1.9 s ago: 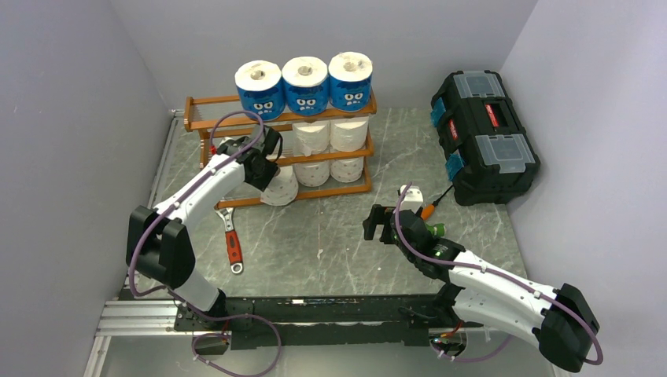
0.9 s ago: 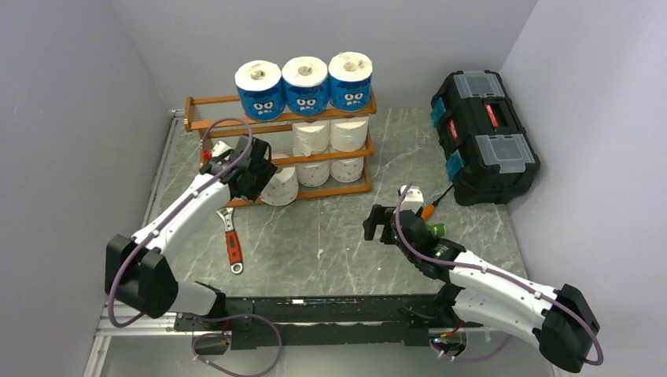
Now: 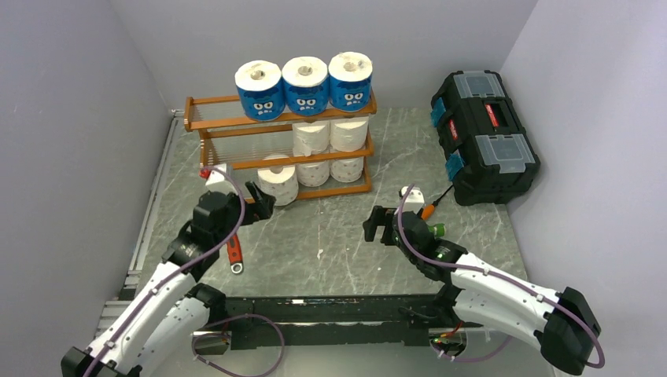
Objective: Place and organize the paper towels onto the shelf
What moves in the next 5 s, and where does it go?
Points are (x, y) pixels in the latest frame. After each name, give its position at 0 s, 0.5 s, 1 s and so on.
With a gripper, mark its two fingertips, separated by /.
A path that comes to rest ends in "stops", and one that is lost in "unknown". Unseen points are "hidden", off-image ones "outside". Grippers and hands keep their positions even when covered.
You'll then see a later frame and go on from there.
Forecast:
robot's left gripper: (247, 202)/(274, 197) (259, 196)/(287, 201) (259, 198)/(286, 201) (259, 199)/(287, 200) (262, 199)/(290, 200) (263, 195)/(290, 195) (262, 194)/(289, 194) (261, 192)/(287, 190) (260, 190)/(286, 188) (258, 187)/(285, 185) (259, 186)/(286, 183)

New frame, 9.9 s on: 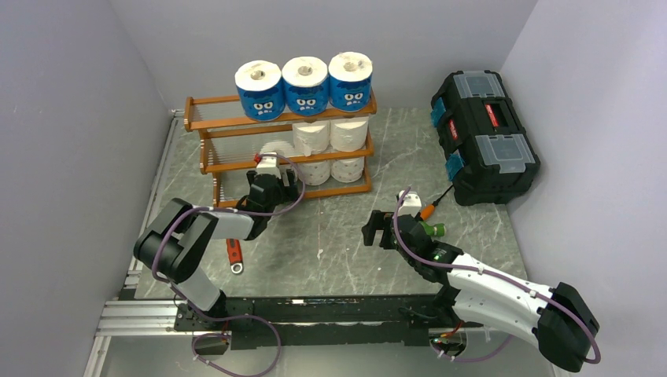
robot's left gripper: (270, 183)/(296, 182) (249, 182)/(278, 178) (266, 169)/(293, 172) (285, 153)/(310, 159) (293, 151)/(317, 157) (270, 151)/(298, 155) (225, 143)/(259, 143) (231, 121)/(263, 125) (244, 119)/(274, 125) (252, 118)/(280, 125) (257, 118)/(284, 126)

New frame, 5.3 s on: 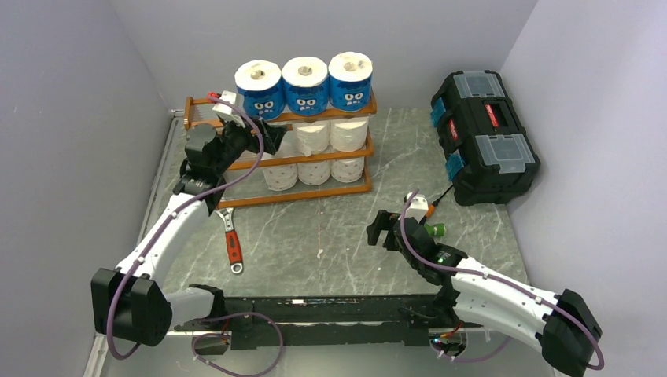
white dotted paper roll: (278, 166) (278, 166) (278, 166) (278, 166) (278, 166) (278, 166) (278, 166) (278, 166) (289, 161) (301, 156) (301, 156)
wooden shelf: (283, 148) (283, 148) (283, 148) (283, 148) (283, 148) (283, 148) (283, 148) (283, 148) (296, 144) (309, 140) (310, 140)
robot's left gripper: (260, 119)/(286, 126) (250, 118)/(278, 125) (196, 149)/(230, 142) (178, 178)/(212, 163) (175, 189)/(208, 174) (159, 209)/(185, 185) (181, 182)/(208, 166) (199, 169)/(225, 158) (218, 159)/(244, 151) (217, 152)/(246, 144) (169, 179)/(198, 164)
robot's right gripper: (369, 227)/(396, 229) (369, 227)/(396, 229) (370, 226)/(398, 228) (366, 211)/(394, 213) (370, 203)/(396, 209) (375, 202)/(401, 210) stops

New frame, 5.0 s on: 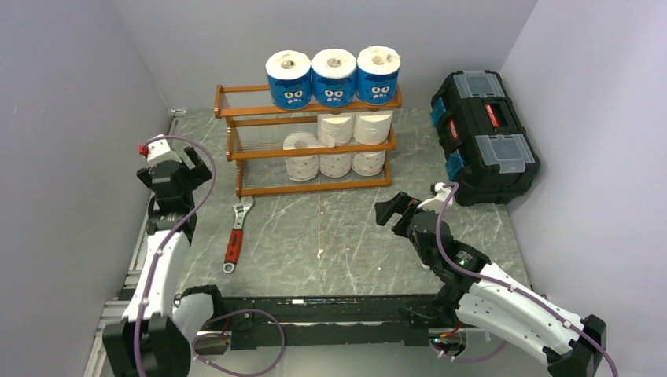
robot's left gripper: (168, 176)/(198, 162) (187, 172)/(216, 165) (203, 185)/(231, 183) (206, 191)/(235, 191) (204, 184)/(233, 184) stops
robot's right gripper: (377, 203)/(403, 212) (384, 194)/(412, 205) (390, 189)/(420, 200) (420, 164)/(450, 182) (425, 161)/(451, 178) (417, 178)/(446, 184) (425, 167)/(455, 170) (426, 172)/(456, 176) (424, 186)/(452, 189) stops

